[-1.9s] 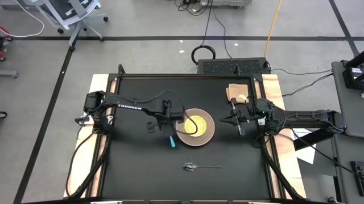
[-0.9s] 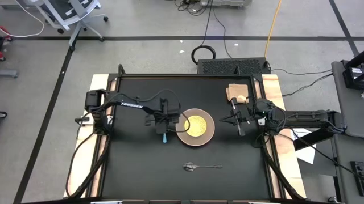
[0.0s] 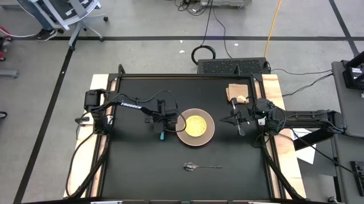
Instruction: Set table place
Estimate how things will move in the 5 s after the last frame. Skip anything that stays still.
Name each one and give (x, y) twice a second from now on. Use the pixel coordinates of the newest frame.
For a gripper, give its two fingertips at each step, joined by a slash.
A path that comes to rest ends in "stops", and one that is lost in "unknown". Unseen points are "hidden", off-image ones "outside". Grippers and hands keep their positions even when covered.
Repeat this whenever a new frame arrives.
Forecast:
left gripper: (163, 123)/(165, 123) (163, 123)/(166, 123) (163, 123)/(167, 123) (163, 123)/(168, 123) (164, 123)/(169, 121) (166, 123)/(170, 119) (169, 122)/(170, 118) (173, 131)/(173, 129) (172, 127)/(172, 125) (171, 123)/(171, 121) (167, 119)/(167, 118)

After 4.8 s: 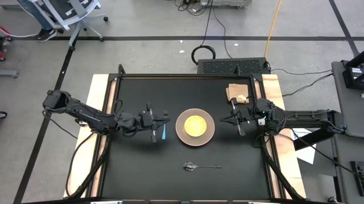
left gripper: (171, 121)/(171, 119) (161, 117)/(161, 116) (152, 114)/(152, 112) (147, 112)/(147, 110) (148, 112)/(147, 110) (145, 117)/(145, 115) (142, 122)/(142, 121) stops
right gripper: (219, 121)/(219, 120) (219, 121)/(219, 120) (219, 121)/(219, 120) (219, 121)/(219, 120) (218, 121)/(218, 120) (218, 121)/(218, 120) (218, 121)/(218, 120) (219, 124)/(219, 122) (221, 132)/(219, 127) (220, 141)/(216, 131) (213, 146)/(210, 136)

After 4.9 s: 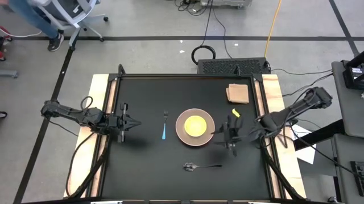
right gripper: (214, 143)/(211, 133) (209, 155)/(208, 145) (198, 165)/(197, 156) (194, 167)/(193, 158) (195, 167)/(194, 159) (198, 169)/(197, 160) (198, 169)/(197, 160) (198, 169)/(197, 160) (199, 169)/(198, 161) (199, 169)/(199, 162) (200, 168)/(199, 164)

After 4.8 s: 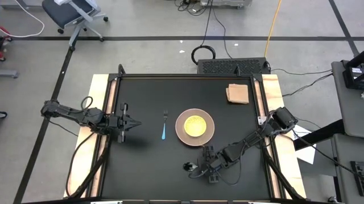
metal spoon: (202, 167) (202, 167) (202, 167) (204, 166) (205, 158) (207, 143) (208, 129) (208, 120) stops
right gripper: (200, 169)/(199, 163) (200, 168)/(200, 165) (201, 168)/(200, 166) (202, 167)/(201, 165) (203, 159)/(202, 157) (205, 144)/(204, 142) (206, 131)/(205, 129) (206, 122)/(205, 120) stops

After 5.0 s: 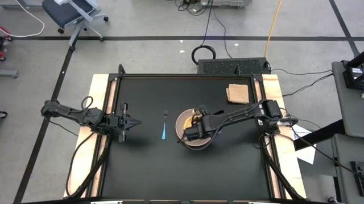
right gripper: (205, 123)/(204, 121) (203, 123)/(202, 121) (203, 123)/(202, 122) (203, 124)/(202, 122) (203, 124)/(202, 122) (203, 124)/(202, 122) (203, 125)/(201, 122) (204, 127)/(200, 121) (205, 129)/(201, 123) stops

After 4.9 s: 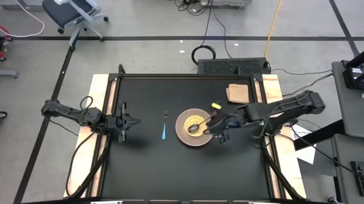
left gripper: (142, 122)/(142, 120) (142, 123)/(142, 121) (142, 123)/(142, 121) (142, 123)/(142, 121) (139, 125)/(139, 124) (139, 127)/(139, 126) (140, 129)/(140, 127) (140, 127)/(140, 126) (140, 123)/(140, 121) stops
right gripper: (203, 133)/(202, 126) (214, 126)/(214, 123) (222, 122)/(222, 120) (226, 126)/(226, 125) (229, 126)/(229, 125) (228, 128)/(228, 126) (228, 131)/(228, 130) (229, 133)/(229, 131) (228, 127)/(228, 125) stops

